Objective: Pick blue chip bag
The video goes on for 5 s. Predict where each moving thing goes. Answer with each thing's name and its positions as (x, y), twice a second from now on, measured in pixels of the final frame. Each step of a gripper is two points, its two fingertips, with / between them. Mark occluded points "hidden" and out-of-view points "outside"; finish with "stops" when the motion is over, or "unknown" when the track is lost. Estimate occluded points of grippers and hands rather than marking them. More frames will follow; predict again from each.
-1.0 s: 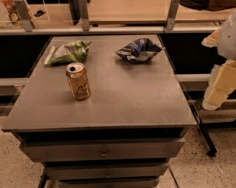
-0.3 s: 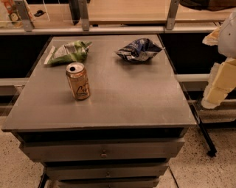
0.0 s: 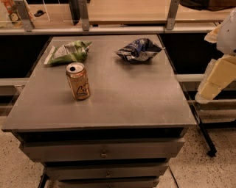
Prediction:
robot gripper with yellow fingers: (200, 100)/(206, 39) (188, 89)/(207, 38) (178, 82)/(204, 37) (174, 78)/(199, 38) (171, 78)/(196, 39) (161, 74)/(183, 36) (150, 70)/(170, 33) (142, 66)/(159, 30) (139, 62)/(153, 26) (138, 61)/(147, 25) (138, 60)/(144, 30)

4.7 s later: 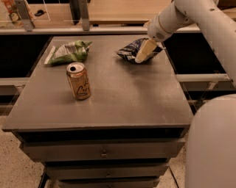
blue chip bag: (139, 50) (138, 50) (137, 50) (138, 49) (140, 46) (144, 42) (149, 40) (153, 39) (155, 39) (152, 41) (147, 47)
robot gripper with yellow fingers: (138, 61)/(145, 25) (138, 59)/(143, 32) (138, 58)/(141, 38) (139, 56)/(141, 42) (142, 52)/(144, 41) (148, 48)/(149, 40) (152, 45)/(154, 39) (155, 44)/(156, 38) (156, 43)/(157, 38) (153, 46)/(155, 41) (147, 52)/(149, 48)

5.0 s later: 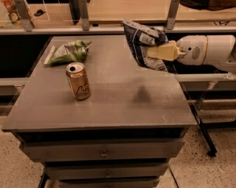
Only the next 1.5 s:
blue chip bag: (147, 47) (145, 45) (144, 43) (143, 42)
robot gripper with yellow fingers: (147, 52)/(149, 48) (146, 50)/(148, 46) (144, 49)/(146, 45) (143, 48)/(145, 44)

